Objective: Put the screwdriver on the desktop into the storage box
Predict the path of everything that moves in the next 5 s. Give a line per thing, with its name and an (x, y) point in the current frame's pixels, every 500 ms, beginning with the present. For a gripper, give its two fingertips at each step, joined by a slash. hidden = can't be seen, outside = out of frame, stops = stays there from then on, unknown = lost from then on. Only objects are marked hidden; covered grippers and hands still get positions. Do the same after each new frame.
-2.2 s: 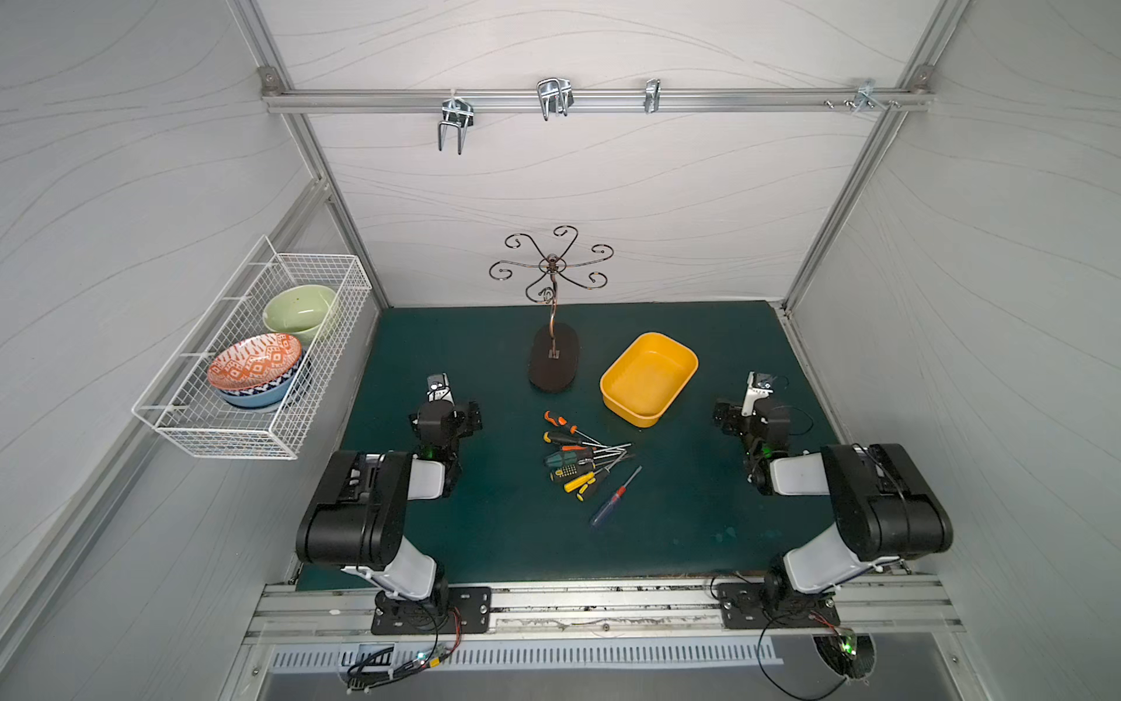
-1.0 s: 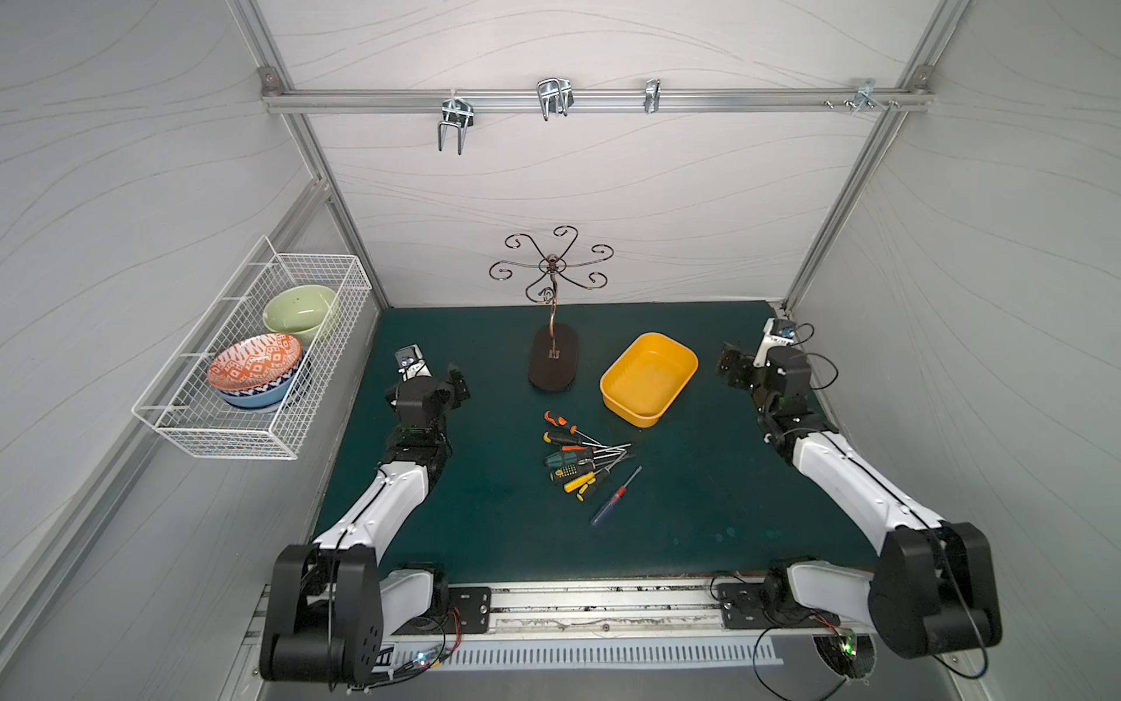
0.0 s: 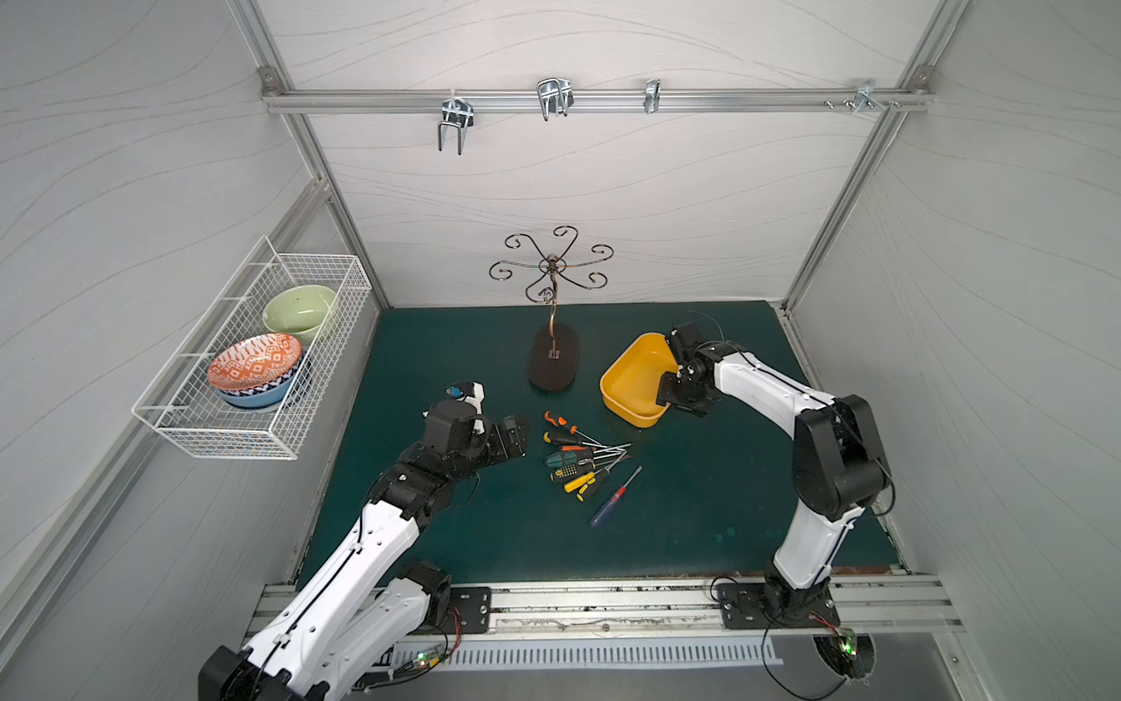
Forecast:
yellow storage box: (648, 379) (650, 380) (652, 394) (654, 401) stops
blue and red screwdriver: (615, 498) (615, 498) (615, 498) (615, 498) (615, 498) hidden hidden (615, 498) hidden hidden (641, 414)
left gripper: (510, 421)/(524, 449) (513, 435)/(522, 466) (523, 441)/(525, 475) (552, 466)/(545, 501) (584, 501)/(579, 532) (583, 521)/(610, 537) (588, 520)/(615, 530) (594, 516)/(610, 522) (599, 499)/(612, 503) (604, 478)/(617, 482) (630, 428)/(644, 430)
right gripper: (666, 377)/(660, 403) (671, 375)/(667, 398) (677, 388)/(675, 412) (692, 389)/(689, 413) (712, 389)/(709, 412) (736, 408)/(732, 433) stops

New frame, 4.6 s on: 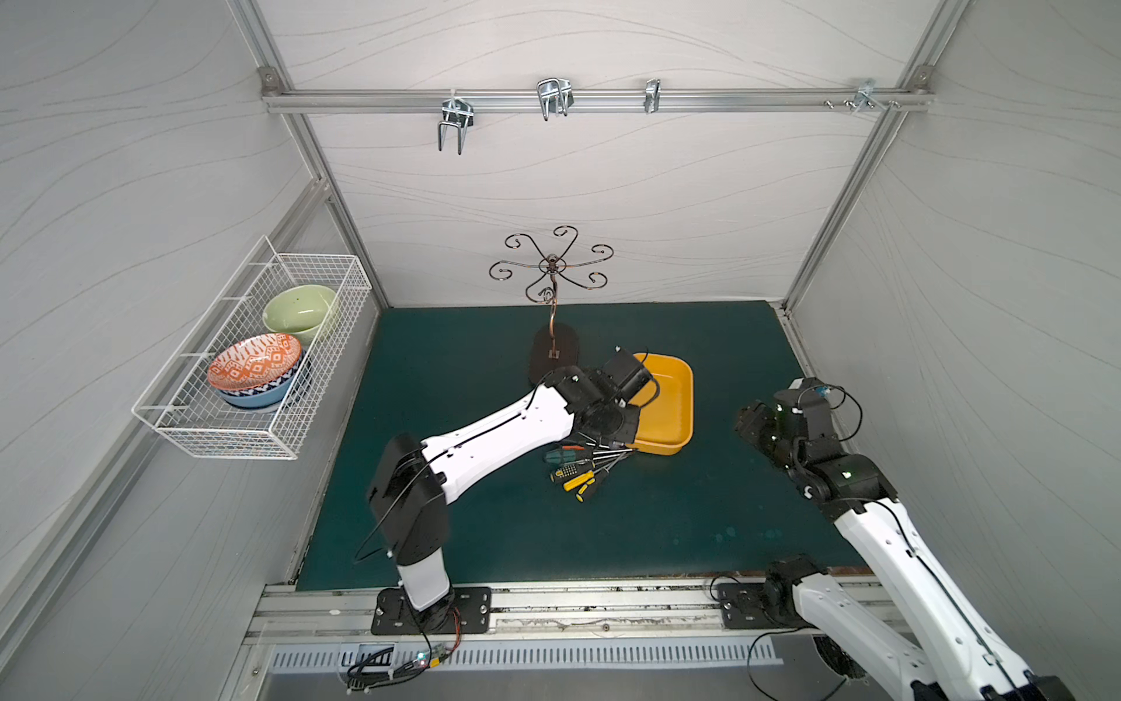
left gripper: (615, 438)/(627, 440) (634, 426)/(648, 428) (629, 422)/(653, 425) (599, 434)/(627, 439) (571, 469)/(598, 478) (569, 488)/(595, 499) (576, 491)/(599, 501) (580, 491)/(599, 501) (587, 495)/(602, 503) (591, 498)/(604, 505) (605, 480)/(617, 486)

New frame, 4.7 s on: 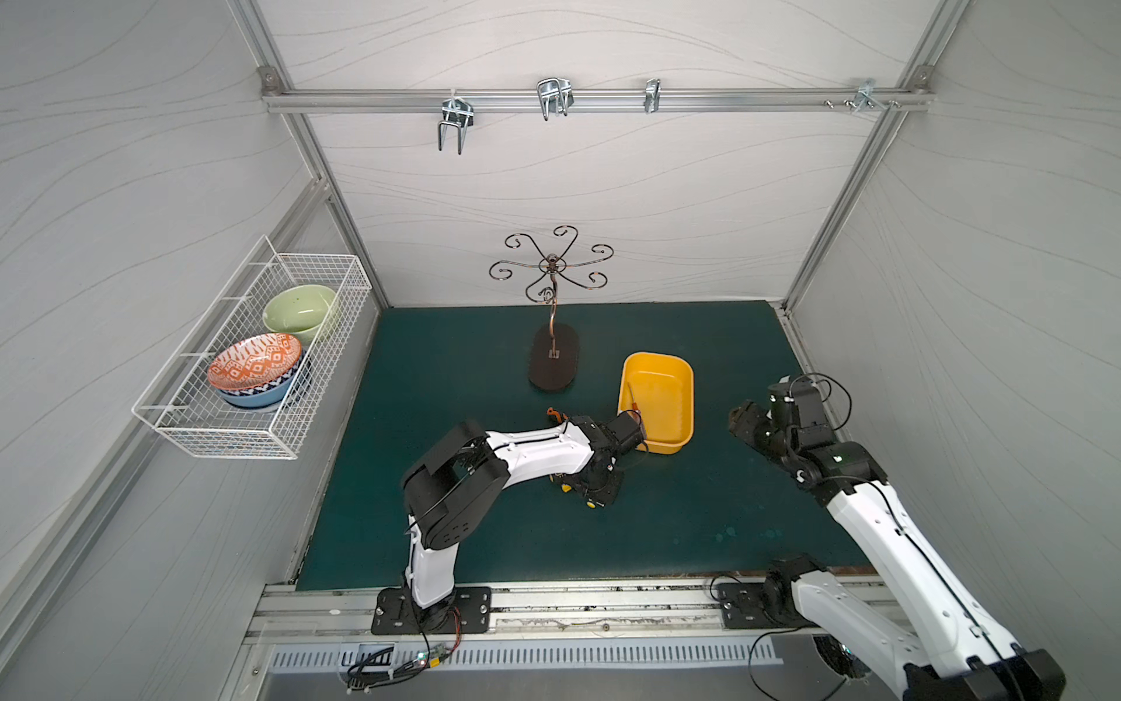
slim black screwdriver with yellow cap: (606, 482) hidden hidden hidden hidden (673, 420) (673, 420) (673, 419) (671, 418) (661, 413) (656, 410)
left gripper: (592, 498)/(604, 505) (614, 468)/(626, 473) (635, 439)/(647, 441) (646, 430)/(659, 432) (654, 427)/(669, 429) (651, 427)/(668, 429) (605, 439)/(625, 443) (559, 451)/(583, 458) (549, 457)/(573, 463) (537, 466)/(557, 474) (539, 465)/(559, 474)
right gripper: (734, 408)/(730, 431) (737, 408)/(734, 431) (740, 408)/(737, 431) (740, 408)/(736, 431) (738, 408)/(735, 431) (734, 408)/(731, 431) (716, 407)/(714, 428) (699, 407)/(697, 426) (686, 401)/(685, 422) (668, 390)/(667, 411) (676, 403)/(674, 425)

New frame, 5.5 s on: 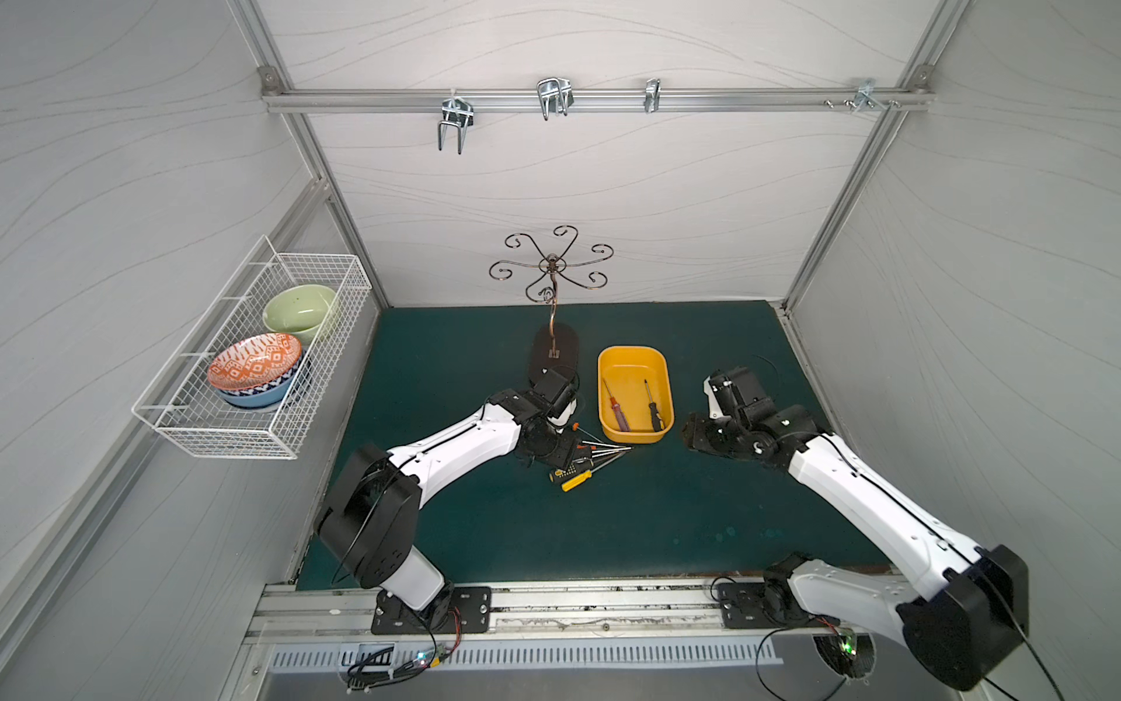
left gripper: (545, 461)/(566, 470) (535, 457)/(548, 474) (525, 453)/(530, 478) (515, 449)/(511, 482) stops
right gripper: (690, 422)/(687, 445) (649, 438)/(651, 459) (607, 453)/(615, 472) (566, 468)/(580, 485) (570, 482)/(581, 499) (565, 478)/(577, 494) (558, 475)/(572, 490) (554, 480)/(567, 494) (569, 485)/(578, 502) (567, 482)/(582, 493) (579, 493)/(595, 501)

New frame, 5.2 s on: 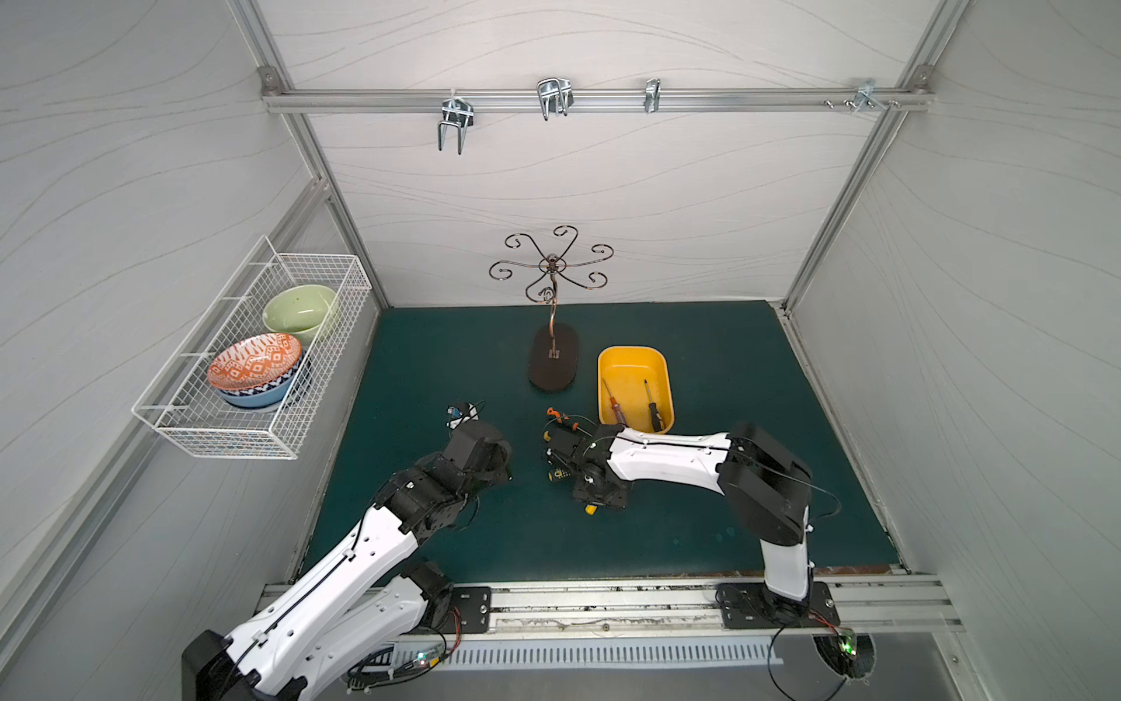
yellow-handled screwdriver: (603, 484) (608, 489) (628, 495) (660, 476) (670, 418) (653, 404) (644, 405) (636, 409) stops
left gripper: (508, 449)/(504, 482) (510, 449)/(507, 482) (512, 449)/(509, 482) (515, 449)/(512, 483) (522, 450)/(521, 485) (532, 448)/(530, 483) (543, 443)/(539, 477) (563, 452)/(552, 479) (563, 467)/(563, 485) (553, 476)/(570, 489) (557, 482)/(575, 494)
right gripper: (585, 498)/(601, 505) (596, 505)/(612, 508) (617, 511)/(633, 515) (650, 490)/(665, 494) (659, 434)/(673, 436) (646, 418)/(660, 418) (636, 415)/(659, 418) (644, 405)/(655, 423) (667, 413)/(666, 438) (683, 431)/(681, 454) (683, 431)/(681, 454)

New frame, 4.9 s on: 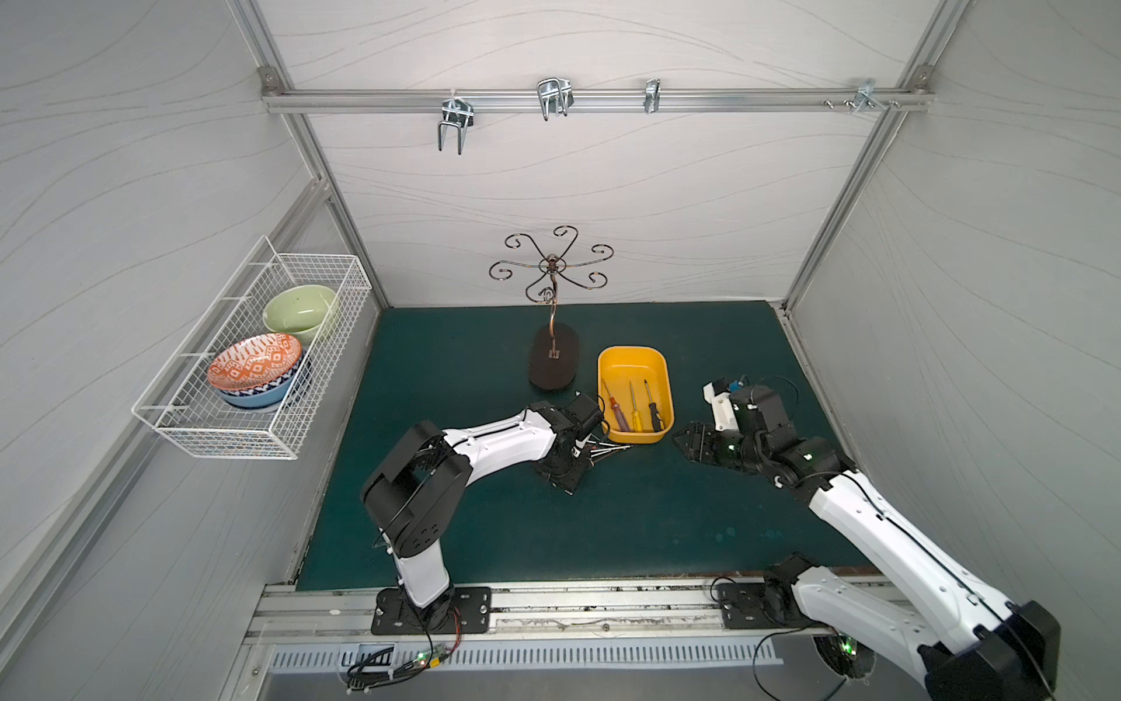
thick black screwdriver with yellow dots: (582, 466) (584, 470) (587, 473) (587, 475) (590, 480) (587, 503) (590, 485) (598, 425) (621, 395) stops
left gripper: (555, 480)/(573, 492) (562, 485)/(579, 497) (567, 489)/(583, 499) (571, 491)/(583, 499) (575, 498)/(587, 505) (569, 520)/(581, 527) (575, 502)/(588, 508) (590, 444)/(604, 445) (613, 412)/(627, 413) (617, 404)/(634, 406) (613, 407)/(641, 410)

